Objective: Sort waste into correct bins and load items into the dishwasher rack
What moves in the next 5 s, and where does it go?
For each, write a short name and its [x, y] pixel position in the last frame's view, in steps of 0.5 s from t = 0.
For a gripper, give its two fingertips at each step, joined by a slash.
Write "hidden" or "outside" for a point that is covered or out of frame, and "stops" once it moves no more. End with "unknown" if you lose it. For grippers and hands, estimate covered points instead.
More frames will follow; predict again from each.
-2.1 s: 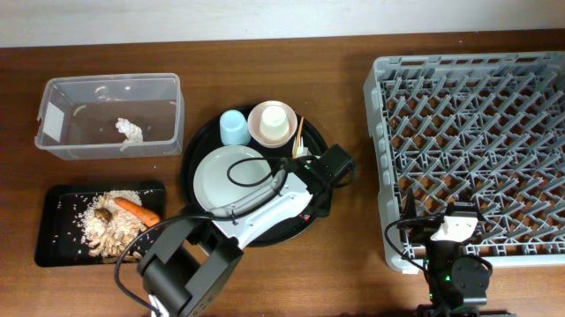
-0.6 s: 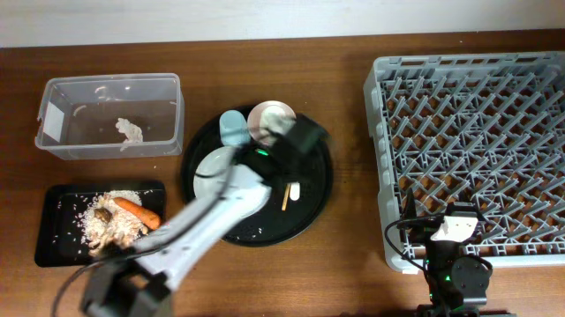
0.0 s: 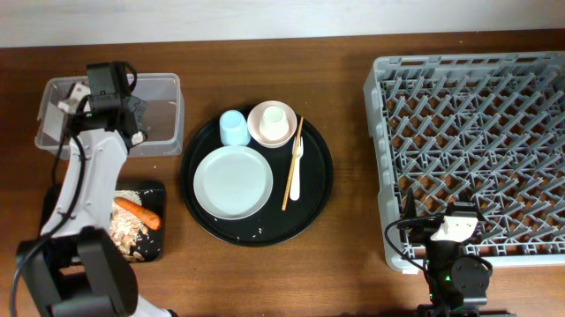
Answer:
white cup: [274, 121] [274, 121] [274, 121] [274, 121] [274, 121] [274, 121] [274, 121] [274, 121] [274, 121] [274, 121] [286, 113]
robot's left gripper: [122, 118]/[122, 118] [115, 136]/[128, 100] [69, 167]/[95, 120] [41, 188]/[58, 137] stops
robot's right gripper: [412, 190]/[459, 192] [412, 190]/[459, 192] [412, 190]/[459, 192] [409, 190]/[456, 191] [369, 216]/[387, 194] [380, 160]/[409, 138] [263, 100]/[304, 84] [256, 116]/[292, 101] [256, 124]/[288, 111] [259, 121]/[284, 111] [261, 120]/[282, 111]

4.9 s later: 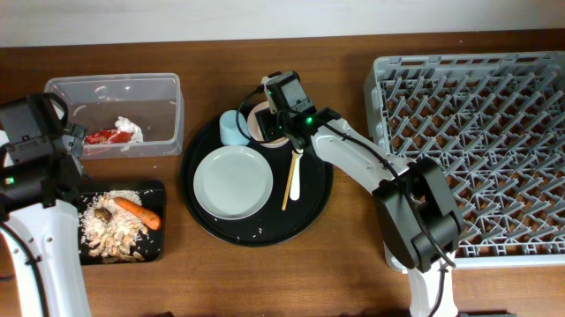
white cup: [274, 121] [337, 83] [440, 74] [504, 112] [493, 119] stops
light blue cup: [234, 128] [234, 128] [234, 128] [234, 128] [234, 128] [234, 128] [234, 128] [234, 128] [231, 126] [251, 101] [362, 50]
robot's right gripper: [261, 120]/[282, 111] [285, 86]/[308, 80] [474, 55]/[504, 64] [509, 88]/[541, 101] [420, 42]/[454, 46] [220, 113]/[257, 95] [217, 126]/[250, 109] [210, 131]/[242, 112] [216, 132]/[242, 116] [226, 102]/[247, 91] outside

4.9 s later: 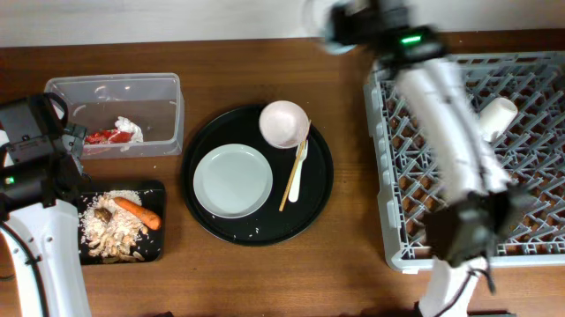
light blue cup: [337, 38] [462, 100] [537, 137] [537, 137] [537, 137] [537, 137] [537, 137] hidden hidden hidden [537, 137]
pink bowl: [283, 124] [280, 125] [278, 126] [278, 126] [280, 125] [360, 101] [456, 113] [484, 135] [479, 142] [482, 154] [490, 166]
robot's right gripper: [348, 9]/[376, 7] [563, 82]/outside [485, 24]/[516, 41] [236, 140]/[261, 129] [252, 130]/[265, 125] [280, 85]/[280, 85] [477, 87]/[477, 87] [492, 130]/[492, 130] [494, 129]/[494, 129] [499, 129]/[499, 130] [559, 116]/outside

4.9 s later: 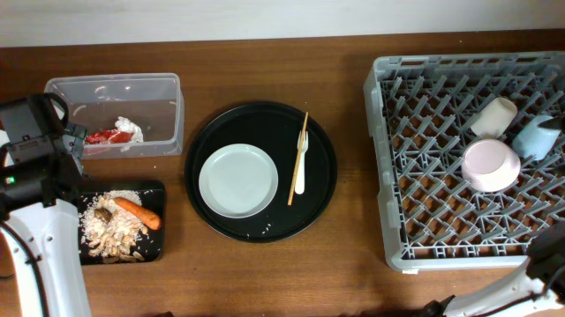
wooden chopstick: [298, 158] [298, 158] [298, 158] [298, 158] [298, 158] [298, 158] [298, 158] [304, 152] [314, 141] [377, 115] [413, 132]
robot's right gripper: [539, 125]/[554, 166] [483, 93]/[523, 123] [298, 128]/[324, 128] [286, 145]/[304, 145] [289, 142]/[304, 143] [295, 139]/[309, 139] [296, 144]/[307, 144] [298, 146]/[304, 147] [303, 141]/[303, 141] [383, 87]/[384, 87] [404, 102]/[411, 102]

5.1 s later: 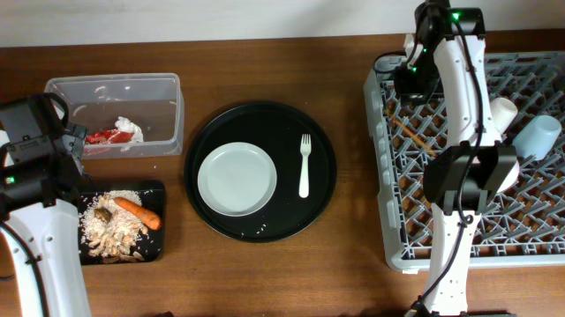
wooden chopstick: [415, 138] [394, 121] stops
white plastic fork: [305, 166] [305, 166] [305, 166] [305, 166] [305, 166] [341, 122] [378, 110] hidden hidden hidden hidden
pale grey plate: [237, 179] [237, 179] [237, 179] [237, 179] [234, 180] [234, 180] [234, 180] [234, 180] [234, 180] [234, 181] [250, 163]
robot's right gripper: [401, 104]/[411, 104] [363, 113]/[383, 113] [282, 136]/[323, 131] [289, 167]/[317, 164] [303, 163]/[309, 162] [313, 138]/[314, 138] [404, 90]/[409, 90] [383, 103]/[404, 103] [261, 157]/[288, 150] [269, 181]/[281, 179] [279, 176]/[279, 176]

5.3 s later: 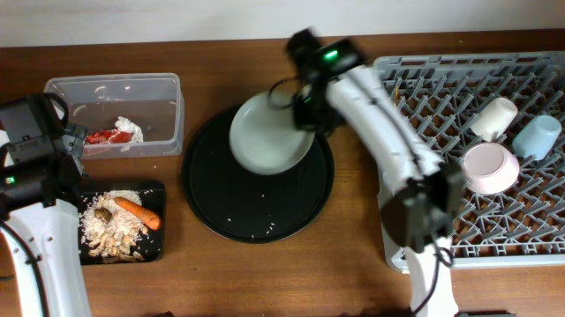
pale grey plate: [272, 133] [439, 75] [467, 80] [462, 87] [456, 97] [452, 110] stops
robot's right gripper: [316, 128]/[316, 128] [506, 80]/[506, 81] [522, 86]/[522, 86] [503, 87]/[504, 87] [490, 99]/[490, 99] [454, 85]/[507, 96] [398, 156]/[453, 169] [377, 186]/[428, 195] [367, 157]/[412, 166] [392, 183]/[431, 180] [413, 187]/[455, 193]

